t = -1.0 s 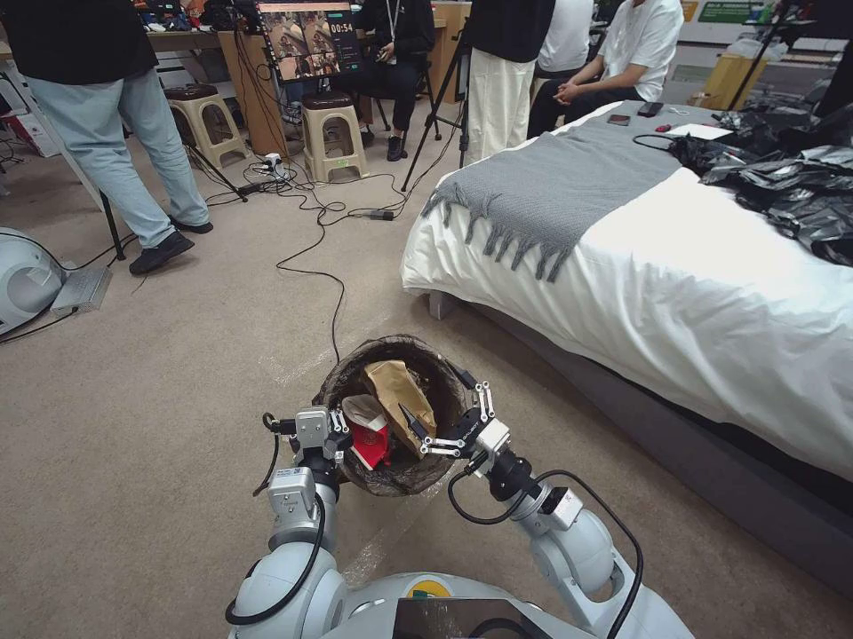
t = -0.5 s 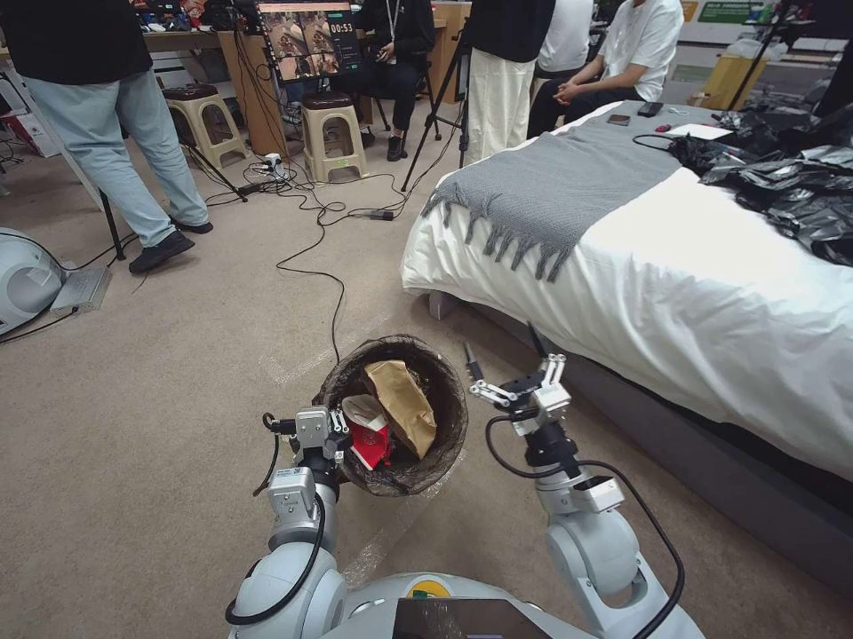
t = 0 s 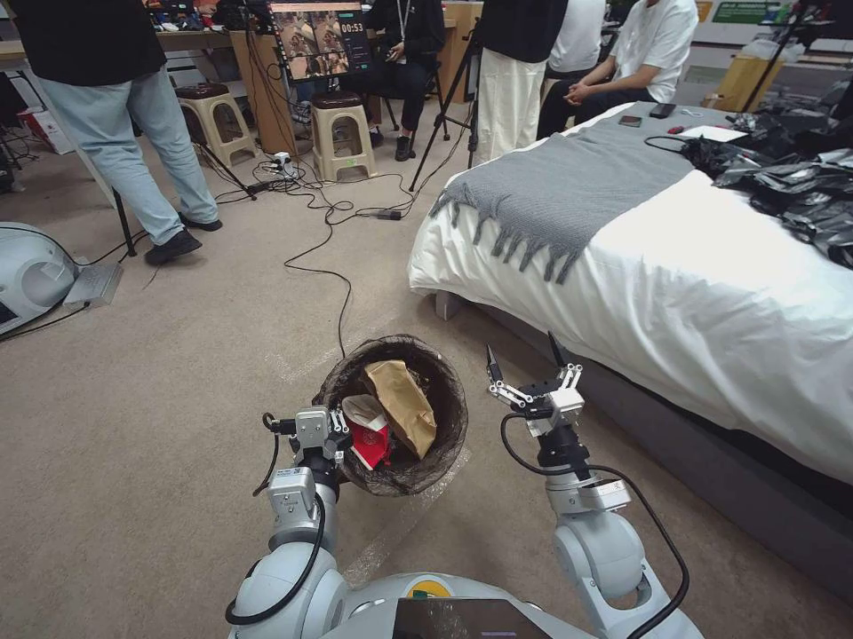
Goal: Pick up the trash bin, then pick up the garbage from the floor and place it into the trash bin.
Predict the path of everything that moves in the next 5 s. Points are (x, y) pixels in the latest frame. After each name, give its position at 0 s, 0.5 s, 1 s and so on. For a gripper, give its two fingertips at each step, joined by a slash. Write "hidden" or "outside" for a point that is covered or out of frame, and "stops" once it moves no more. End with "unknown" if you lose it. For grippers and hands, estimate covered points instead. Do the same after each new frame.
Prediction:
trash bin with black liner: (393, 415) (393, 415) (393, 415) (393, 415) (385, 404) (373, 396) (361, 407) (353, 427) (349, 441) stops
brown paper bag: (401, 406) (401, 406) (401, 406) (400, 406) (392, 392) (381, 383) (371, 392) (365, 413) (359, 426) (357, 429) (355, 432)
red and white paper carton: (367, 431) (367, 431) (367, 431) (367, 431) (359, 421) (348, 416) (343, 429) (345, 453) (344, 465) stops
robot's left gripper: (335, 389)/(337, 389) (335, 389)/(337, 389) (335, 389)/(337, 389) (335, 389)/(337, 389) (335, 389)/(337, 389) (333, 387)/(335, 387) (302, 381)/(304, 381) (301, 420)/(302, 420) (301, 448)/(307, 443) (292, 454)/(322, 432) (274, 420)/(323, 396)

